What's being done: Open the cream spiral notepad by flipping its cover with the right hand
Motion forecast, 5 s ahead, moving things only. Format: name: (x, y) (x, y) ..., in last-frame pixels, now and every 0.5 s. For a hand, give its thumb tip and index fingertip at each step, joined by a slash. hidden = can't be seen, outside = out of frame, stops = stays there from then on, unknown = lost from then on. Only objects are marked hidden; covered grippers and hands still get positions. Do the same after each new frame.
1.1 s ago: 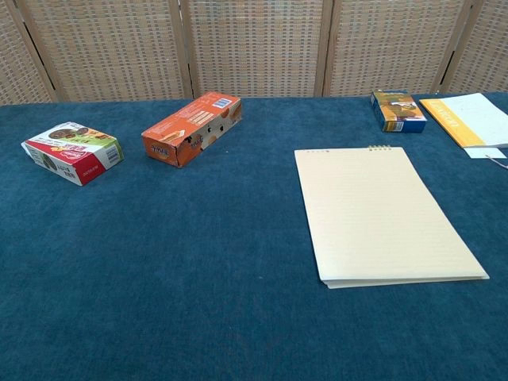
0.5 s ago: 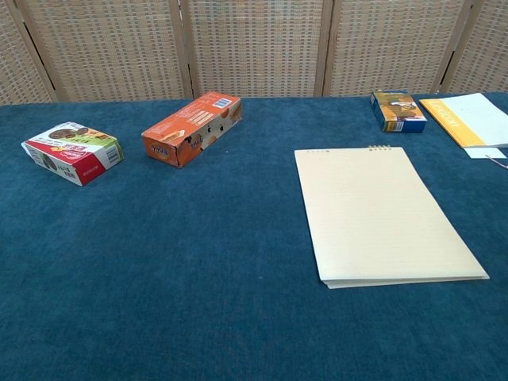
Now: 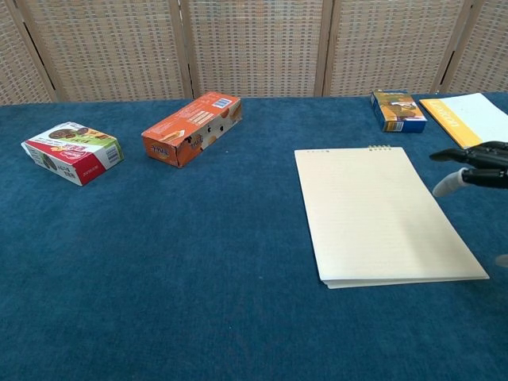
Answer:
cream spiral notepad: (379, 216) (379, 216) (379, 216) (375, 213) (370, 209) (360, 198) (355, 193) (355, 191) (356, 190) (366, 211) (383, 262)
right robot hand: (497, 260)/(435, 194) (472, 283)/(413, 225) (460, 284)/(402, 226) (445, 271)/(398, 221) (438, 267)/(393, 220) (424, 241)/(386, 201) (408, 224)/(378, 193) (396, 215)/(374, 192) (392, 204)/(389, 195) (410, 221)/(405, 212) (457, 276)/(441, 263)

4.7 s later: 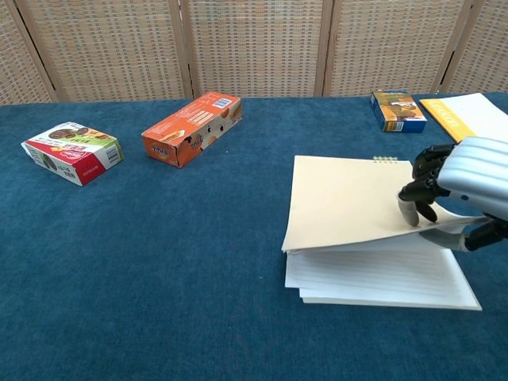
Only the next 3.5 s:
cream spiral notepad: (373, 229) (389, 283) (402, 305) (402, 258) (404, 225) (401, 232) (398, 240) (398, 240)
right robot hand: (421, 233)/(414, 224) (481, 305)/(460, 289) (504, 352)/(496, 329) (465, 176)/(458, 129) (462, 84)/(464, 57) (458, 96)/(466, 57) (453, 113)/(464, 61) outside

